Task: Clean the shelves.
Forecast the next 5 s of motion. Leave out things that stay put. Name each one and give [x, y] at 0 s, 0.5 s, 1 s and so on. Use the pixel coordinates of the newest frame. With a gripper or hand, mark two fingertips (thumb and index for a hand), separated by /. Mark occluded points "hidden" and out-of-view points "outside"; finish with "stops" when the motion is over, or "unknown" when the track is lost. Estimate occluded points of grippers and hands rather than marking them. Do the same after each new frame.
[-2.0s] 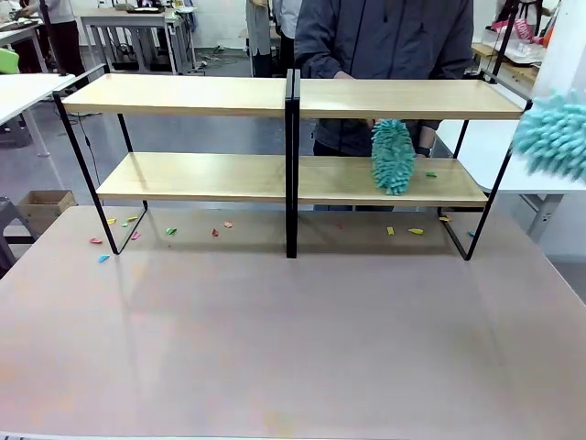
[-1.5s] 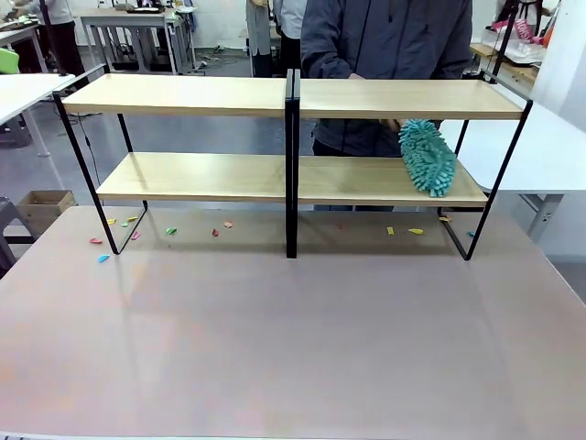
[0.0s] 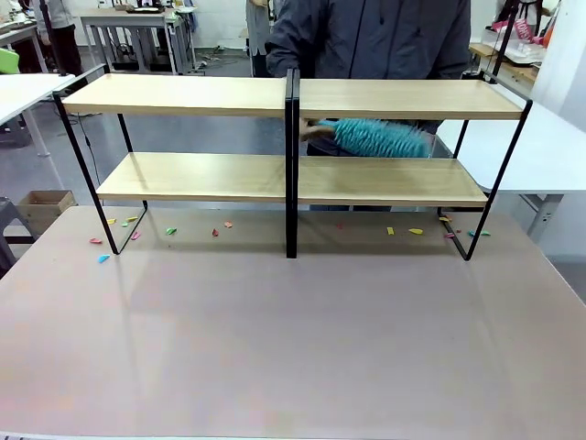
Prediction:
turquoise duster with flat handle: hidden hidden [508, 367] [505, 354] [483, 310] [428, 294] [396, 273] [376, 268] [500, 290] [526, 302] [470, 279]
teal microfiber duster: [371, 137] [295, 191] hidden hidden [275, 196] [267, 166] [265, 173] [264, 203] [255, 208] [213, 208] [176, 209]
right gripper: outside outside outside outside outside [513, 320]/[519, 309] [453, 300]/[458, 290] [419, 296]/[425, 287] outside outside [571, 319]/[576, 308]
hand on the left: [328, 125]/[331, 134] [290, 167]/[286, 174] [281, 189]/[278, 199] [277, 193]/[272, 202] [266, 162]/[261, 172] [255, 116]/[255, 135] [264, 125]/[259, 135] [267, 149]/[259, 156] [258, 158]/[250, 164] [234, 159]/[224, 164] [211, 159]/[199, 161]
hand on the right: [417, 181]/[421, 192] [401, 188]/[405, 198] [395, 195]/[398, 206] [392, 199]/[396, 210] [391, 194]/[394, 204] [382, 177]/[383, 188] [381, 175]/[382, 186] [372, 174]/[373, 185] [369, 175]/[370, 186] [365, 174]/[366, 185] [363, 173]/[364, 184]

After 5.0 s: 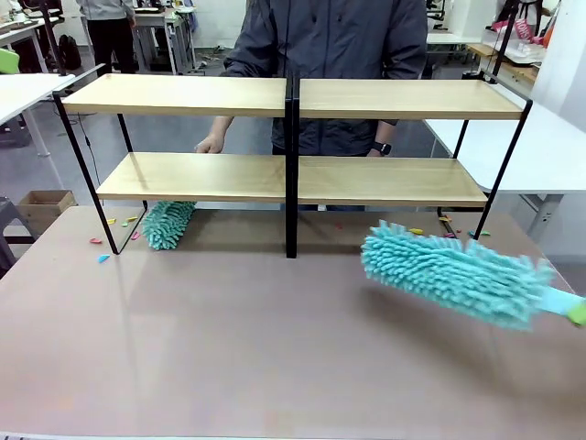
turquoise duster with flat handle: [470, 279] [422, 268] [375, 258] [375, 251] [424, 240] [443, 234] [435, 235] [417, 239] [470, 271] [513, 296] [531, 254]
teal microfiber duster: [176, 209] [154, 201] [133, 193] [178, 193] [235, 193] [264, 197] hidden hidden hidden hidden hidden
small yellow paper scrap: hidden hidden [390, 230] hidden hidden hidden hidden hidden [448, 225] stops
long yellow paper scrap: [416, 231] [416, 231] [416, 231] [416, 231] hidden hidden hidden [450, 218] stops
coral paper scrap: [95, 241] [74, 240] [54, 239] stops
right gripper: [571, 319]/[576, 308] [493, 305]/[498, 295] [414, 291]/[419, 283] [405, 283]/[411, 276] [441, 271]/[448, 266] [450, 260]/[459, 256] [445, 258]/[454, 253] [437, 261]/[445, 254] [559, 309]/[564, 297] outside outside
hand on the left: [211, 159]/[199, 161] [202, 156]/[189, 159] [193, 154]/[180, 157] [217, 155]/[206, 159] [246, 158]/[236, 162] [258, 170]/[251, 176] [259, 184]/[253, 191] [255, 198]/[250, 205] [251, 203]/[244, 210] [256, 198]/[253, 208] [272, 194]/[269, 205]
hand on the right: [363, 173]/[364, 184] [363, 173]/[364, 184] [362, 172]/[363, 183] [360, 172]/[361, 183] [358, 172]/[358, 183] [356, 173]/[357, 184] [357, 178]/[359, 189] [360, 186]/[363, 196] [365, 201]/[370, 210] [368, 192]/[371, 202] [379, 190]/[382, 200]

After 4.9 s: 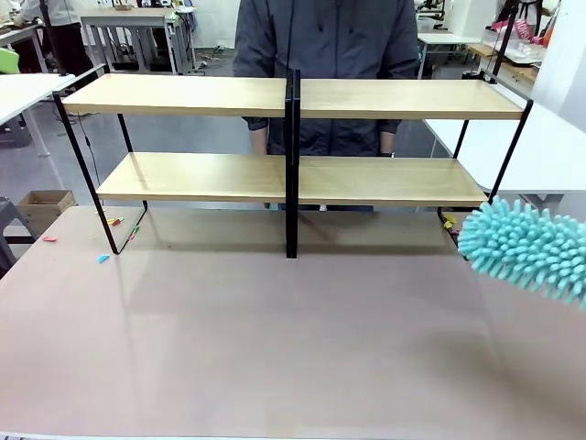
turquoise duster with flat handle: [532, 251] [529, 268] [539, 247] [560, 224] [560, 225] [554, 232] [524, 266] [494, 299] [441, 332] [432, 337] [435, 337]
left gripper: outside outside outside outside outside outside outside outside [79, 266]/[73, 310] [52, 249]/[50, 296] [39, 242]/[39, 289]
hand on the left: [269, 195]/[266, 207] [282, 188]/[278, 196] [277, 183]/[272, 192] [271, 183]/[266, 192] [273, 183]/[267, 192] [277, 183]/[271, 193] [279, 184]/[273, 193] stops

